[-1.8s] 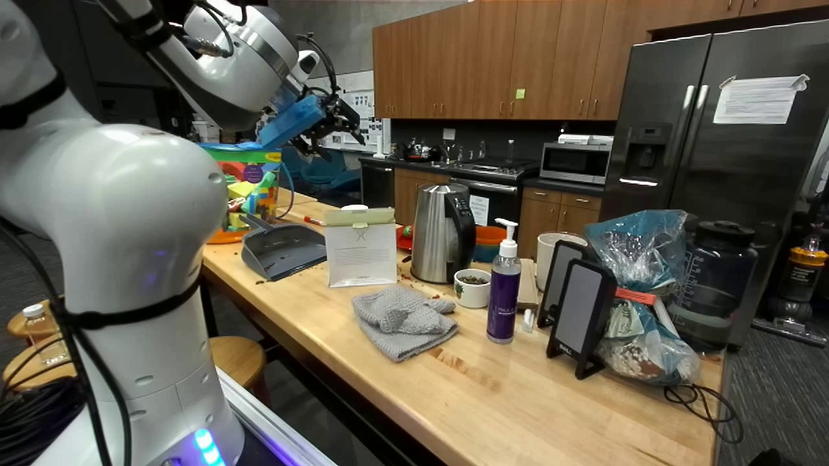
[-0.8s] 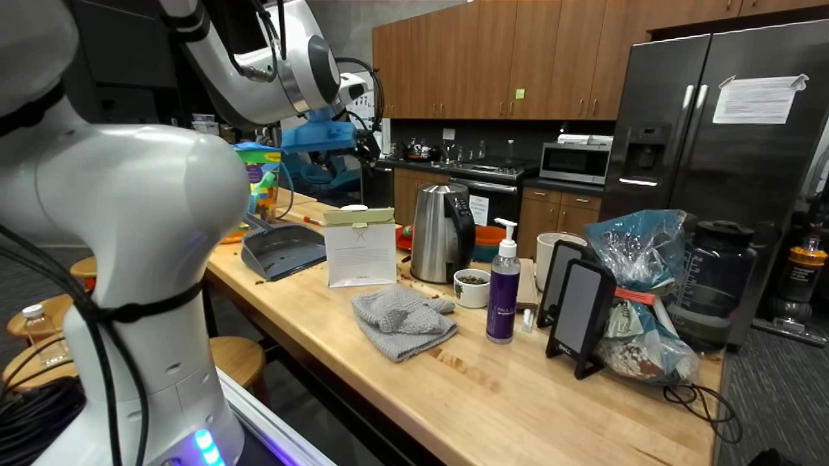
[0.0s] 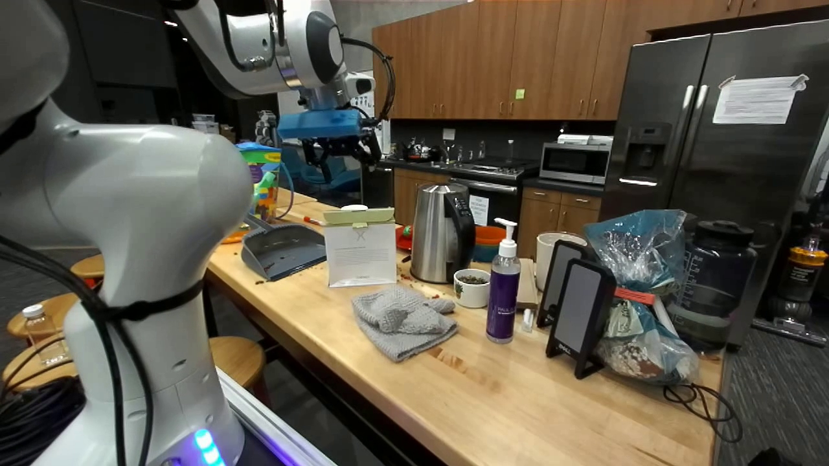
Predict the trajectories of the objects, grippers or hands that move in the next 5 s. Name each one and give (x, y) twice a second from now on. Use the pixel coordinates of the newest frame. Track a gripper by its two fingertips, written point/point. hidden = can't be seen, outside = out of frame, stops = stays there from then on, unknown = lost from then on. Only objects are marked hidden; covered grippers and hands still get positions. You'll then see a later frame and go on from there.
white cardboard box with lid: (360, 247) (360, 247) (360, 247) (360, 247) (360, 247) (360, 246) (359, 244) (359, 242) (359, 238) (359, 232) (359, 228)
gripper: (370, 181)/(332, 183) (367, 193)/(326, 187) (369, 205)/(328, 199) (364, 220)/(323, 218) (367, 227)/(327, 226) (372, 224)/(332, 224) (373, 220)/(334, 221) (374, 216)/(336, 217) (373, 206)/(335, 209) (369, 192)/(332, 196) (364, 182)/(327, 187)

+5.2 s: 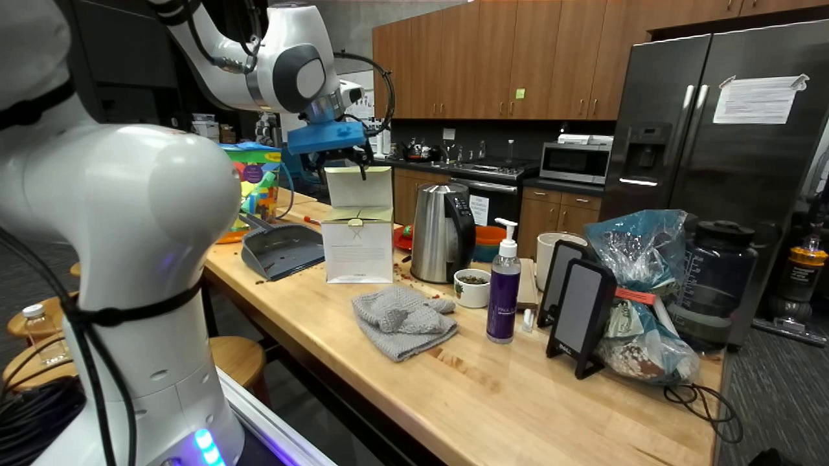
gripper: (363, 179)/(327, 184) (366, 171)/(330, 174) (366, 171)/(331, 174) (368, 170)/(333, 171) (370, 168)/(336, 169) (371, 170)/(337, 171) (372, 176)/(339, 177) (375, 180)/(342, 180) (377, 186)/(345, 185) (380, 196)/(349, 194) (381, 204)/(350, 202)

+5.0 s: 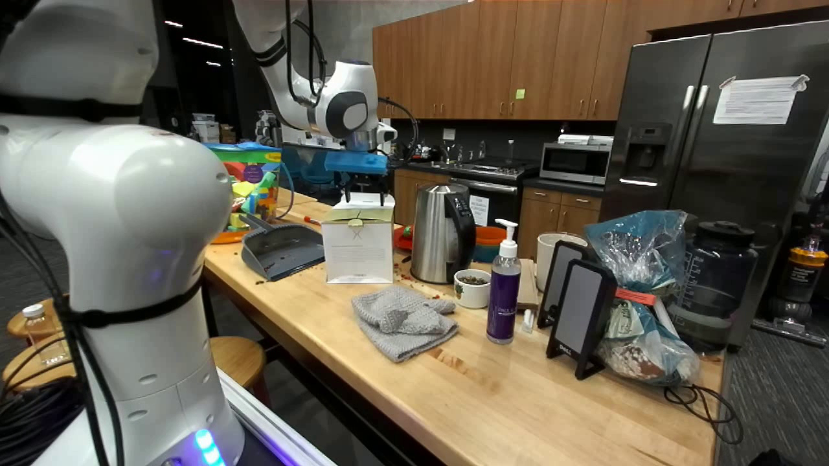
gripper: (381, 204)/(350, 202) (382, 209)/(351, 206) (383, 212)/(352, 210) (384, 213)/(354, 212) (383, 207)/(353, 207) (383, 193)/(352, 195) (383, 180)/(352, 185) (379, 174)/(347, 180) (366, 169)/(332, 176) (357, 166)/(321, 175) (360, 176)/(322, 182)

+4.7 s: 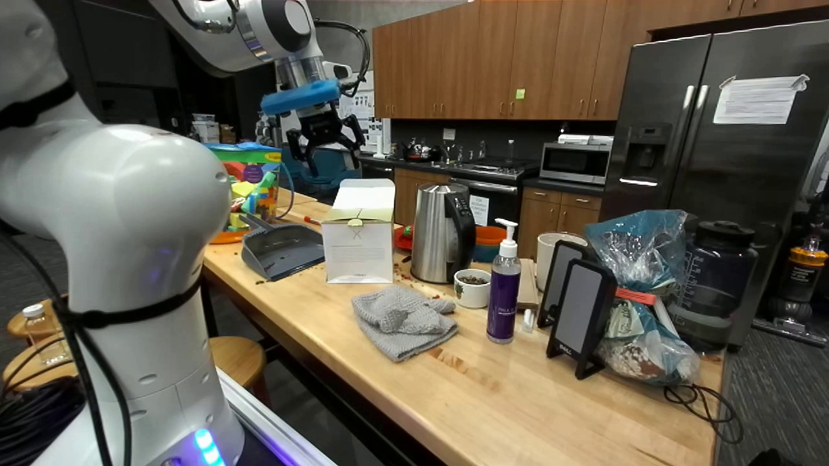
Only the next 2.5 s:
gripper: (357, 169)/(319, 178) (366, 183)/(326, 187) (381, 198)/(341, 197) (390, 207)/(351, 203) (390, 213)/(350, 208) (390, 214)/(350, 209)

